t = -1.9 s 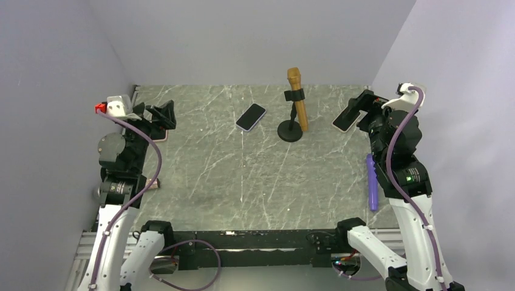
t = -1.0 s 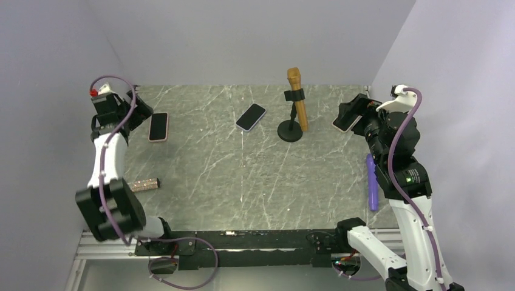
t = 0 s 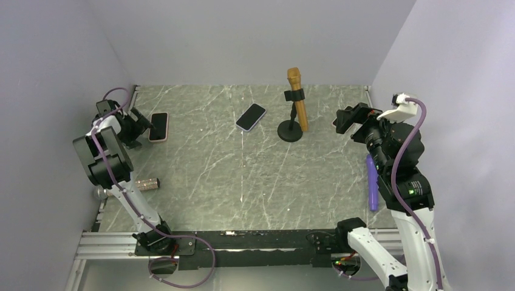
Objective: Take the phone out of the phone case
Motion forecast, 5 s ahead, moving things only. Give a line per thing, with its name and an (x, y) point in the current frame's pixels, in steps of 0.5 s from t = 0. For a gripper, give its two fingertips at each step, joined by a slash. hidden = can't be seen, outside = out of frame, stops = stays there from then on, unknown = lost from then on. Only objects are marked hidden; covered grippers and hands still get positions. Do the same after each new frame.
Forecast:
black smartphone: (159, 127) (159, 127) (160, 127) (160, 127) (170, 126) (197, 138) (205, 144) (206, 145) (203, 144) (204, 136) (220, 131)
pink phone case: (159, 127) (159, 127) (160, 127) (160, 127) (170, 126) (197, 138) (205, 144) (206, 145) (203, 144) (204, 136) (220, 131)
robot's left gripper: (141, 143)/(155, 128) (144, 140)/(157, 126) (153, 138)/(171, 127) (154, 139)/(170, 132) (163, 136)/(180, 132) (189, 148)/(207, 148) (195, 148)/(216, 149) (199, 141)/(218, 143) (199, 142)/(215, 143) (191, 121)/(209, 123) (215, 120)/(231, 133)
robot's right gripper: (339, 110)/(366, 116) (339, 112)/(366, 118) (341, 113)/(368, 119) (340, 113)/(366, 119) (333, 115)/(358, 120) (327, 116)/(352, 120) (323, 116)/(347, 120) (321, 116)/(345, 120) (313, 116)/(335, 121) (298, 118)/(320, 123) (265, 120)/(281, 121)

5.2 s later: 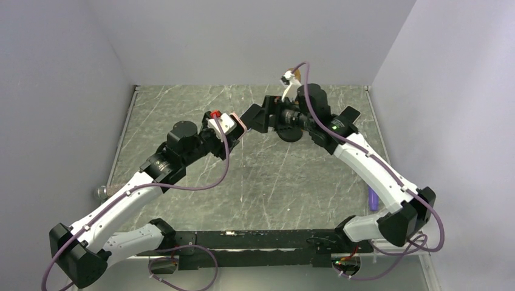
black smartphone: (232, 130) (248, 131) (257, 133) (260, 119) (256, 113) (250, 115) (260, 128) (264, 138) (260, 133) (253, 129) (250, 135)
pink phone case: (232, 130) (248, 131) (257, 133) (260, 119) (256, 113) (250, 115) (260, 128) (264, 138) (260, 133) (253, 129) (250, 135)
robot's left gripper: (225, 125)/(238, 140) (234, 130)/(245, 147) (214, 113)/(236, 129) (228, 116)/(237, 119) (239, 115)/(238, 116) (240, 117)/(239, 117) (253, 130)/(253, 130) (256, 136)/(256, 136) (256, 124)/(255, 125) (254, 123)/(253, 125) (252, 130)/(251, 130)
robot's right gripper: (248, 124)/(264, 123) (236, 136)/(239, 136) (260, 131)/(262, 131) (269, 116)/(270, 117) (258, 113)/(258, 113) (254, 114)/(255, 114) (266, 134)/(277, 131) (269, 150)/(269, 150) (261, 143)/(261, 142) (253, 141)/(253, 140) (256, 147)/(270, 141)

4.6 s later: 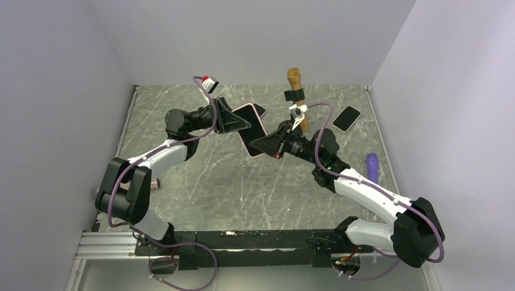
black smartphone: (251, 129) (250, 137) (251, 139) (252, 141) (250, 148) (244, 159) (240, 159) (237, 144) (232, 140) stops
pink phone case: (251, 129) (250, 137) (251, 139) (252, 141) (250, 148) (244, 159) (240, 159) (237, 144) (232, 140) stops
robot's left gripper: (252, 124)/(252, 125) (252, 131)/(251, 132) (252, 133)/(252, 134) (253, 135)/(253, 136) (255, 139)/(254, 140) (245, 159)/(244, 159) (248, 149)/(247, 149) (238, 130)/(237, 130) (231, 124)/(231, 123) stops
robot's right gripper: (251, 142)/(251, 141) (265, 151)/(277, 144) (265, 167)/(267, 161) (263, 164)/(264, 159) (263, 169)/(263, 168) (254, 192)/(253, 191) (248, 183)/(248, 182) (251, 168)/(255, 159) (243, 170)/(247, 160) (233, 175)/(236, 163) (233, 172)/(236, 160)

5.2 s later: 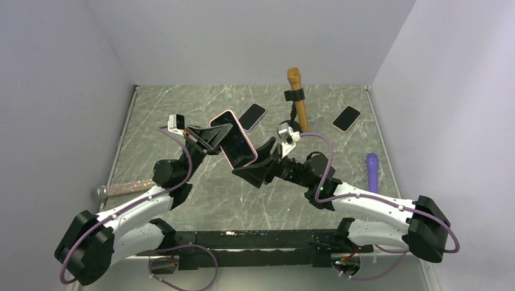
black smartphone: (233, 140) (232, 139) (226, 142) (225, 145) (227, 154) (228, 154) (229, 155) (231, 160) (228, 163) (224, 153) (217, 160)
pink phone case: (233, 140) (232, 139) (226, 142) (225, 145) (227, 154) (228, 154) (229, 155) (231, 160) (229, 163) (224, 153) (217, 160)
robot's left gripper: (233, 124)/(232, 124) (232, 124)/(230, 123) (227, 126)/(225, 126) (226, 129)/(225, 129) (229, 138)/(228, 138) (231, 135)/(232, 136) (234, 139)/(235, 140) (236, 143)/(236, 144) (239, 149)/(239, 149) (233, 135)/(233, 135) (216, 139)/(217, 140)
robot's right gripper: (233, 170)/(235, 158) (232, 167)/(234, 159) (226, 170)/(226, 168) (229, 173)/(228, 172) (236, 173)/(237, 163) (244, 183)/(242, 168) (240, 184)/(237, 177) (239, 187)/(239, 186) (235, 195)/(233, 191) (230, 175)/(232, 170) (245, 172)/(248, 168)

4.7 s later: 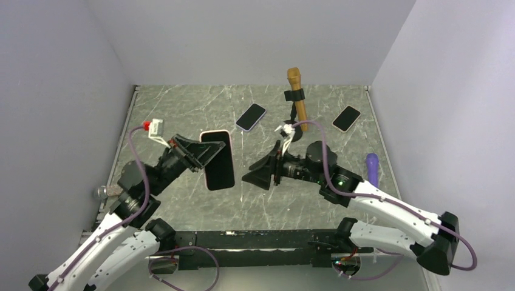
black smartphone: (217, 160) (216, 160) (216, 159) (222, 158) (230, 156) (247, 145) (247, 145) (246, 145) (245, 148) (243, 152) (246, 156)
pink phone case: (217, 160) (216, 160) (216, 159) (222, 158) (230, 156) (247, 145) (247, 145) (246, 145) (244, 148) (225, 145) (207, 151)
robot's left gripper: (223, 141)/(224, 141) (218, 141)/(218, 141) (222, 141)/(222, 141) (226, 139)/(227, 139) (229, 148)/(235, 151) (218, 157)/(226, 169) (229, 163)/(235, 172) (233, 163)/(238, 170) (236, 163)/(240, 167) (230, 161)/(230, 161) (210, 167)/(210, 166)
robot's right gripper: (242, 176)/(249, 167) (238, 173)/(239, 171) (234, 175)/(234, 174) (228, 176)/(229, 174) (229, 174)/(229, 174) (246, 162)/(246, 162) (247, 163)/(246, 163) (246, 162)/(246, 162) (244, 166)/(244, 165) (243, 168)/(242, 168) (245, 172)/(245, 172)

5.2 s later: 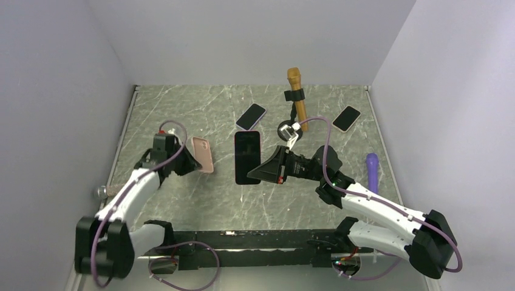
black smartphone: (248, 158) (249, 160) (250, 161) (251, 161) (251, 161) (242, 166) (224, 172) (203, 156) stops
pink phone case: (202, 155) (179, 121) (174, 109) (176, 90) (182, 95) stops
robot's left gripper: (199, 166)/(200, 166) (178, 129)/(179, 129) (172, 114)/(172, 113) (182, 97)/(182, 96) (188, 111)/(191, 94) (161, 113)/(170, 94) (141, 104)/(159, 91) (119, 103)/(138, 90) (120, 106)/(138, 93) (134, 104)/(152, 92) (205, 119)/(219, 112)
robot's right gripper: (248, 173)/(248, 173) (249, 175)/(249, 175) (251, 176)/(251, 176) (251, 176)/(252, 176) (252, 176)/(252, 176) (244, 179)/(244, 179) (222, 188)/(223, 188) (196, 164)/(196, 165) (187, 155)/(197, 166) (220, 184)/(236, 190) (267, 170)/(282, 171)

